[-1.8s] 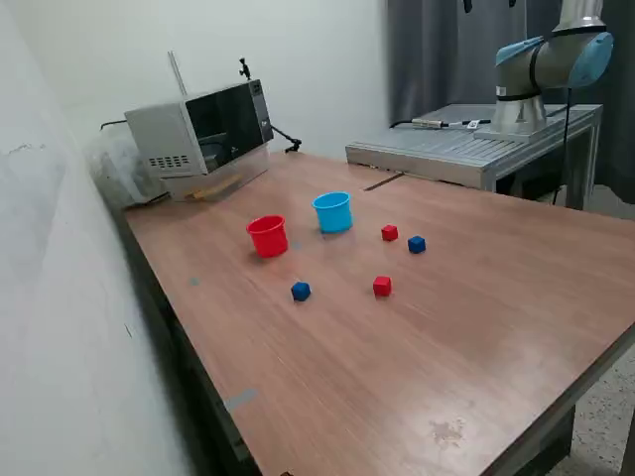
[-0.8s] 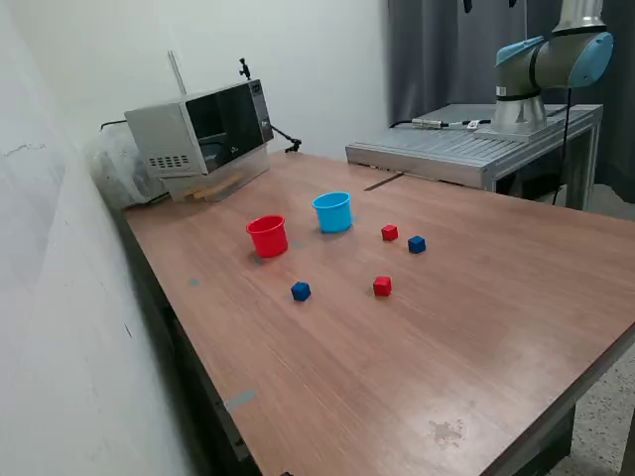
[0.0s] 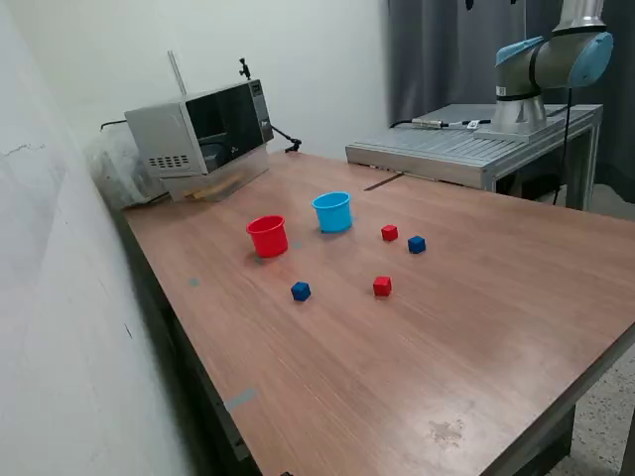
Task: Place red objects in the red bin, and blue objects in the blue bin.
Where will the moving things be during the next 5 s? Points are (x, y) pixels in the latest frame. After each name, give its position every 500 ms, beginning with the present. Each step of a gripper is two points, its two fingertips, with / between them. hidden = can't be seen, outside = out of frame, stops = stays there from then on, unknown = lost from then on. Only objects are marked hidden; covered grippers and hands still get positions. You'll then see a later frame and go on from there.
red cube: (382, 286) (382, 286) (382, 286) (382, 286) (382, 286) (382, 286) (382, 286) (382, 286) (382, 286) (370, 259) (346, 215)
gripper: (474, 7)/(514, 2) outside outside (402, 2)/outside (414, 155)/(466, 151) (406, 223)/(461, 218) (362, 260)/(412, 257) (357, 278)/(403, 276) (362, 285)/(407, 284) (380, 285)/(380, 285) (356, 210)/(356, 210)

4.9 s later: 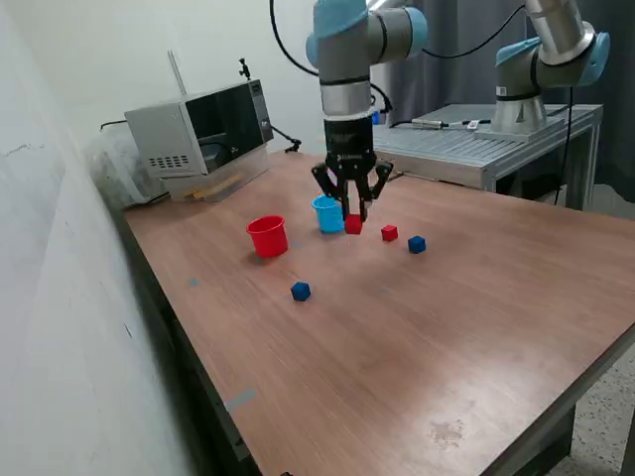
red cube: (353, 224) (315, 179) (289, 175) (265, 181) (263, 197) hidden hidden hidden hidden hidden hidden
gripper: (357, 222)/(357, 222) (329, 179)/(329, 179) (255, 134)/(255, 134) (250, 165)/(250, 165) (269, 199)/(269, 199) (269, 204)/(269, 204) (266, 187)/(291, 191) (327, 142)/(358, 142) (372, 149)/(406, 148) (373, 181)/(404, 183) (373, 208)/(401, 213)

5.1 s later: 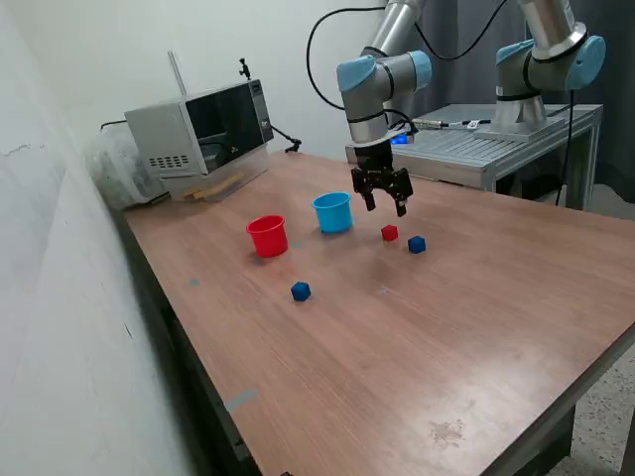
red cube: (389, 233) (389, 233) (390, 233) (392, 233) (393, 233) (350, 193) (307, 162) (265, 185) (270, 208) hidden hidden
gripper: (374, 210)/(402, 215) (383, 221)/(413, 226) (378, 223)/(407, 229) (377, 223)/(406, 229) (395, 233)/(395, 233) (349, 192)/(349, 192) (308, 163)/(308, 163) (267, 187)/(267, 187) (272, 209)/(272, 209) (268, 210)/(268, 210) (256, 168)/(278, 176)

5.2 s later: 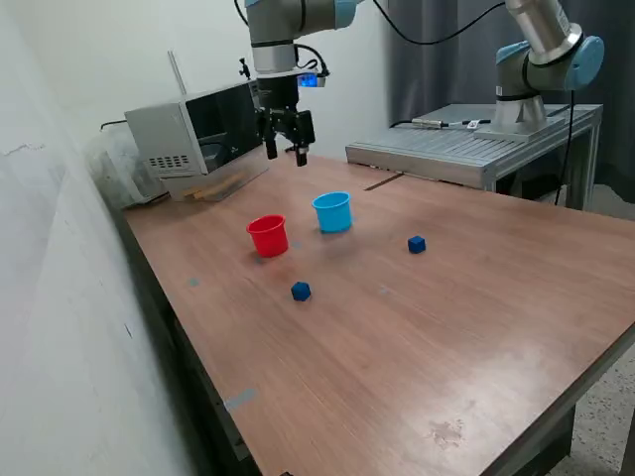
blue cube: (301, 292) (301, 292) (301, 292) (301, 292) (301, 292) (300, 292) (298, 285) (290, 251) (315, 159) (323, 141) (326, 176)
gripper: (275, 159)/(303, 166) (316, 159)/(358, 161) (289, 200)/(332, 202) (283, 248)/(322, 252) (280, 277)/(319, 282) (278, 284)/(315, 290) (299, 292)/(299, 292) (293, 251)/(293, 251) (317, 160)/(317, 160) (325, 145)/(325, 145) (328, 183)/(328, 183)

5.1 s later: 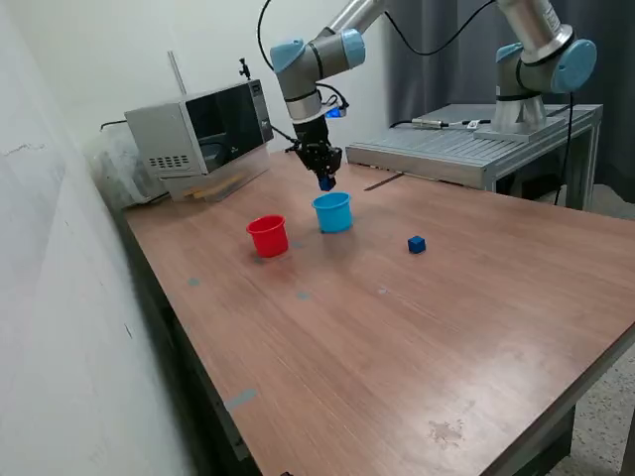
blue cube: (417, 244) (417, 244) (417, 244) (417, 244) (417, 244) (417, 244) (417, 244) (417, 244) (417, 244) (414, 236) (400, 204)
gripper: (329, 185)/(329, 185) (319, 182)/(335, 184) (331, 137)/(359, 139) (398, 118)/(431, 118) (401, 157)/(432, 156) (404, 207)/(433, 215) (402, 220)/(429, 234) (402, 227)/(426, 243) (403, 229)/(428, 245) (418, 243)/(418, 243) (408, 202)/(408, 202)

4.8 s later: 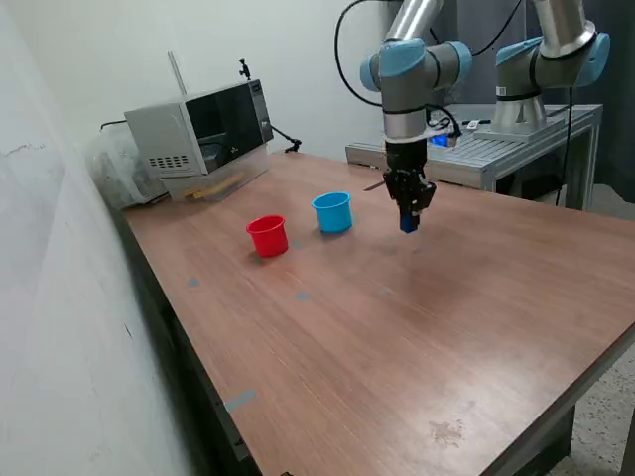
blue cube: (409, 224) (388, 174) (356, 179) (324, 185) hidden hidden hidden hidden hidden hidden hidden
gripper: (412, 225)/(412, 225) (391, 174)/(391, 174) (343, 161)/(343, 161) (326, 185)/(326, 185) (327, 191)/(327, 191) (320, 157)/(335, 167) (391, 67)/(422, 70) (469, 48)/(506, 47) (500, 42)/(541, 39) (505, 38)/(546, 35) (505, 38)/(546, 35)

